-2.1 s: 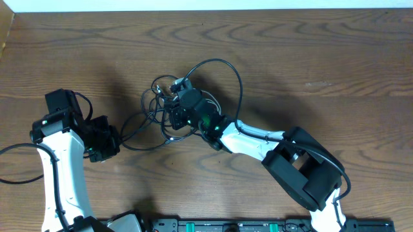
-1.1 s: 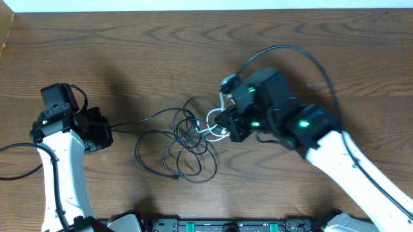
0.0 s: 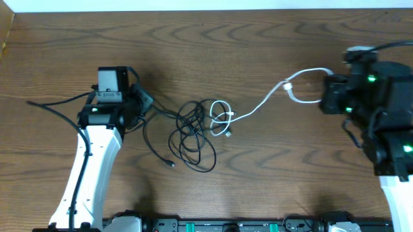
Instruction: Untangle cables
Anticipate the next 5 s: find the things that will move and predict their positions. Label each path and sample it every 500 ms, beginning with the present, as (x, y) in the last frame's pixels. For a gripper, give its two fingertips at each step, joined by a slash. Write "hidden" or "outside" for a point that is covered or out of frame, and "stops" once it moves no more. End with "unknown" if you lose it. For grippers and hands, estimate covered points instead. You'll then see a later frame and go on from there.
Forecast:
white cable: (261, 103) (276, 107) (285, 113) (268, 122) (256, 127) (250, 130) (254, 130) (263, 131) (272, 131) stops
black cable with large plug: (191, 131) (190, 131) (191, 124) (202, 101) (204, 96) (203, 99) (202, 102) (202, 107) (201, 111) stops
black cable with slim plug: (177, 135) (174, 137) (175, 131) (189, 104) (192, 100) (192, 103) (192, 107) (193, 114) (193, 120) stops
robot's left gripper: (145, 102)/(146, 101) (117, 119)/(117, 118) (129, 116)/(129, 115) (178, 53)/(178, 52) (181, 58)/(181, 57) (179, 61)/(179, 60) (179, 62)/(179, 61) (176, 61)/(175, 60) (167, 98)/(168, 97) (169, 110)/(170, 109) (168, 110)/(169, 109)
robot's right gripper: (333, 78)/(333, 78) (390, 86)/(390, 86) (370, 94)/(370, 94) (307, 102)/(307, 102) (267, 115)/(285, 120) (248, 126)/(263, 125) (260, 127)/(260, 127) (337, 128)/(337, 128) (308, 128)/(328, 135) (288, 127)/(319, 139) (278, 136)/(304, 146)

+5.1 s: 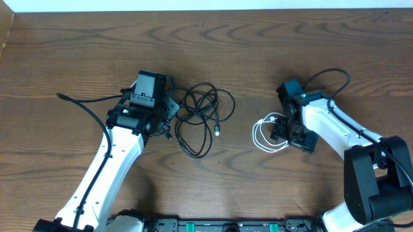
white cable: (273, 131) (270, 135) (320, 117) (384, 119) hidden hidden hidden hidden hidden hidden hidden
black cable with large plug: (201, 112) (201, 112) (201, 112) (201, 112) (201, 112) (201, 112) (211, 111) (217, 111) (215, 111) stops
black cable with slim plug: (194, 122) (194, 122) (194, 122) (194, 122) (194, 122) (194, 122) (200, 122) (207, 122) stops
robot's left gripper: (168, 110)/(169, 109) (168, 110)/(169, 109) (167, 111)/(169, 110) (167, 113)/(168, 112) (167, 113)/(168, 112) (167, 113)/(168, 112) (196, 105)/(196, 104) (182, 118)/(209, 109) (137, 126)/(159, 104) (124, 136)/(142, 111) (124, 137)/(142, 111)
robot's right gripper: (279, 140)/(302, 149) (288, 142)/(288, 142) (331, 127)/(331, 127) outside outside outside (398, 71)/outside (321, 68)/(343, 87) (248, 96)/(274, 98) (217, 112)/(241, 109) (219, 110)/(230, 114)

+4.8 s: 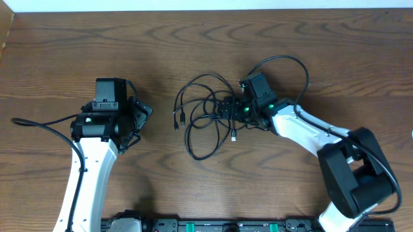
black cable with large plug: (214, 111) (211, 109) (218, 98) (224, 95) (229, 98) (236, 99) (247, 100) (254, 100) (259, 103) (267, 108) (294, 120)
black cable with slim plug: (206, 122) (206, 122) (216, 115) (224, 112) (231, 114) (240, 115) (249, 116) (253, 118) (250, 117) (243, 115) (272, 120)
robot's left gripper: (124, 137)/(142, 111) (124, 139)/(143, 113) (152, 119)/(176, 108) (179, 115)/(204, 111) (195, 122)/(219, 110) (208, 131)/(229, 116) (212, 131)/(235, 120) (223, 120)/(247, 116) (216, 123)/(225, 123) (166, 126)/(167, 125) (120, 135)/(121, 134)
robot's right gripper: (219, 109)/(238, 114) (224, 110)/(224, 110) (232, 88)/(232, 88) (234, 94)/(234, 94) (233, 94)/(233, 94) (231, 95)/(231, 95) (248, 88)/(248, 88) (264, 87)/(264, 87) (267, 86)/(267, 86) (314, 95)/(314, 95) (360, 111)/(360, 111)

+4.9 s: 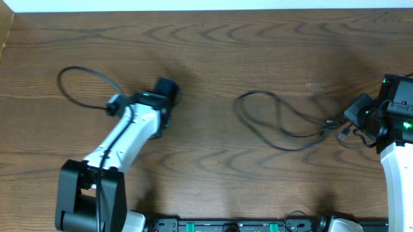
black cable with large plug: (303, 124) (268, 110) (250, 131) (250, 137) (250, 137) (248, 136) (243, 118) (247, 101) (251, 102) (252, 104) (252, 106)
black cable with slim plug: (281, 123) (246, 112) (219, 150) (217, 158) (217, 158) (215, 157) (214, 148) (222, 138) (226, 138) stops
robot's left gripper: (127, 131)/(128, 130) (144, 114)/(158, 100) (169, 110)/(186, 98) (184, 112)/(202, 103) (168, 121)/(187, 107) (162, 124)/(182, 110) (169, 123)/(189, 111) (196, 111)/(212, 108) (213, 109)/(231, 117) (217, 117)/(239, 107) (233, 113)/(248, 102)
robot's right gripper: (355, 110)/(355, 110) (314, 95)/(314, 95) (278, 99)/(287, 95) (270, 108)/(295, 110) (250, 139)/(262, 142) (248, 146)/(253, 147) (245, 117)/(245, 117) (261, 91)/(261, 91) (260, 93)/(260, 93) (252, 90)/(252, 90) (251, 91)/(251, 91)

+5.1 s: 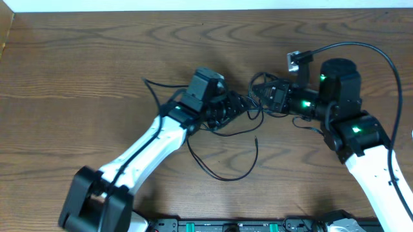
black cable with large plug: (252, 106) (270, 103) (293, 92) (294, 85) (253, 97) (216, 121) (214, 124) (216, 126) (226, 123) (243, 117) (257, 116)
black cable with slim plug: (225, 140) (214, 139) (195, 135) (167, 120) (138, 106) (133, 114) (137, 114) (140, 120) (126, 126) (111, 127) (150, 107)
robot's left gripper: (240, 115)/(251, 107) (228, 126)/(237, 120) (190, 118)/(191, 118) (145, 80)/(146, 79) (116, 78)/(117, 77) (125, 77)/(126, 76) (135, 78)/(136, 77) (136, 82)/(136, 82) (72, 113)/(73, 111) (76, 113)/(77, 110) (168, 61)/(169, 60)
robot's right gripper: (255, 88)/(255, 88) (291, 68)/(291, 68) (369, 55)/(369, 55) (398, 57)/(398, 57) (348, 80)/(352, 84) (266, 108)/(279, 118) (210, 104)/(225, 116) (197, 122)/(197, 122) (265, 114)/(265, 114) (296, 107)/(296, 107) (303, 111)/(303, 111)

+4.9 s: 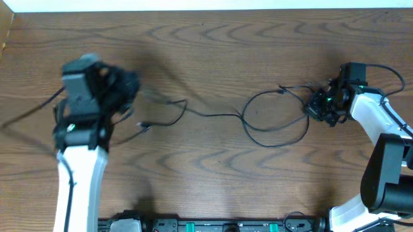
black cable with large plug: (256, 117) (260, 113) (262, 112) (252, 118) (248, 118) (247, 119) (246, 117) (248, 105) stops
black cable with slim plug: (144, 110) (174, 99) (200, 97) (206, 122) (207, 123) (207, 124) (207, 124) (209, 122) stops
robot's left gripper: (141, 71)/(141, 70) (198, 85)/(209, 79) (160, 115)/(176, 101) (134, 117)/(152, 99) (121, 124)/(139, 105) (118, 128)/(137, 109) (117, 131)/(136, 111) (152, 130)/(172, 103) (184, 141)/(195, 111) (196, 125)/(196, 124) (184, 82)/(184, 81)
robot's right gripper: (304, 110)/(304, 110) (299, 116)/(303, 120) (282, 123)/(299, 132) (285, 125)/(304, 133) (262, 119)/(280, 122) (262, 111)/(270, 112) (248, 86)/(248, 86) (262, 62)/(262, 62) (264, 65)/(264, 65) (265, 73)/(265, 73) (282, 86)/(282, 86)

